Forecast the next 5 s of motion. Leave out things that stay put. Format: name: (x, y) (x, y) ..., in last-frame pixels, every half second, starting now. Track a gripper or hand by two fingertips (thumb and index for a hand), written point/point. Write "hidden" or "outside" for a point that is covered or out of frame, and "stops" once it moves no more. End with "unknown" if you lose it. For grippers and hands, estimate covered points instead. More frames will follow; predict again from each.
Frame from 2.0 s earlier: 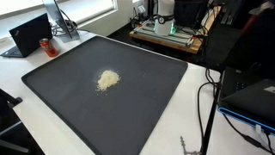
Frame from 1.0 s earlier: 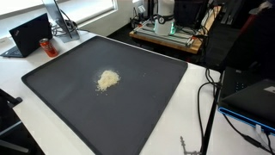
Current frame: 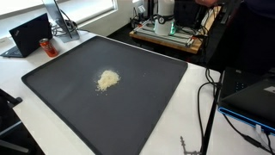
white plastic scraper: hidden hidden hidden hidden hidden hidden (134, 24) (130, 35) (125, 49) (122, 64) (120, 75)
human hand: (202, 1)/(196, 1) outside outside outside (199, 14)/(192, 21) outside outside outside outside outside outside
gripper: outside outside outside outside outside outside (137, 19)/(137, 19) (136, 22)/(137, 22) (128, 45)/(128, 45) (125, 61)/(126, 62) (123, 69)/(124, 69)

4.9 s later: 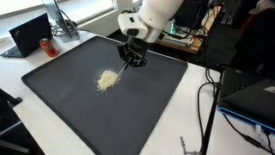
white plastic scraper: (121, 73) (117, 78) (111, 79) (97, 75) (87, 71) (79, 67) (79, 66) (69, 58) (59, 50) (65, 42) (73, 37)
gripper: (124, 68)/(125, 68) (122, 72)/(123, 72) (116, 73)/(117, 74) (103, 67)/(103, 68) (87, 61)/(87, 62) (86, 61)/(86, 61) (85, 60)/(85, 60) (75, 53)/(75, 53) (67, 46)/(67, 46) (72, 39)/(72, 39) (82, 37)/(82, 37)

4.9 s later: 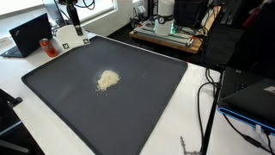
white plastic scraper: (73, 37) (75, 38) (79, 43) (83, 48) (85, 49) (92, 45) (103, 43) (108, 41) (112, 40) (120, 45) (125, 61)
gripper: (80, 35)/(80, 35) (83, 37)/(83, 37) (85, 40)/(85, 40) (89, 47)/(89, 46) (91, 48)/(91, 48) (99, 45)/(99, 45) (109, 42)/(109, 42) (117, 45)/(117, 45) (115, 37)/(116, 37) (123, 40)/(123, 40) (126, 55)/(126, 55)

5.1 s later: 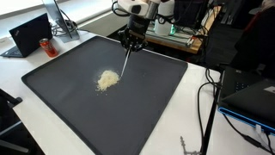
white plastic scraper: (125, 63) (133, 72) (125, 78) (115, 76) (104, 72) (102, 66) (104, 65) (107, 68) (110, 73) (110, 75) (110, 75)
gripper: (127, 57)/(127, 57) (133, 65)/(134, 65) (128, 71)/(128, 72) (118, 73)/(118, 73) (108, 66)/(109, 66) (105, 59)/(105, 60) (107, 59)/(108, 59) (111, 63)/(112, 63) (114, 67)/(114, 68) (114, 70)/(114, 70) (114, 70)/(115, 70)

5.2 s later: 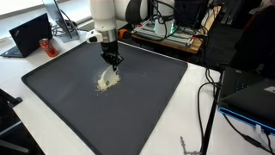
white plastic scraper: (110, 75) (110, 75) (111, 75) (111, 75) (114, 76) (116, 78) (119, 79) (117, 74) (113, 64) (122, 65) (137, 70)
gripper: (114, 70)/(115, 70) (114, 71)/(114, 71) (114, 69)/(115, 69) (115, 70)/(116, 70) (117, 71)/(117, 71) (119, 72)/(120, 72) (123, 73)/(124, 73) (121, 72)/(122, 72) (114, 60)/(115, 60) (121, 57)/(122, 58) (136, 64)/(137, 64)

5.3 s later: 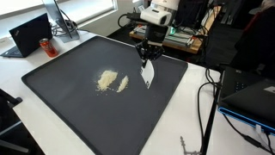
white plastic scraper: (147, 74) (148, 75) (146, 78) (144, 78) (128, 76) (103, 74) (81, 70) (78, 63) (80, 62) (83, 64) (85, 66)
gripper: (144, 67)/(145, 67) (144, 69)/(145, 70) (144, 73)/(144, 73) (142, 72)/(143, 72) (132, 69)/(133, 69) (109, 67)/(110, 68) (87, 66)/(87, 66) (83, 57)/(84, 57) (95, 57)/(95, 58) (95, 66)/(95, 66) (89, 58)/(89, 58)

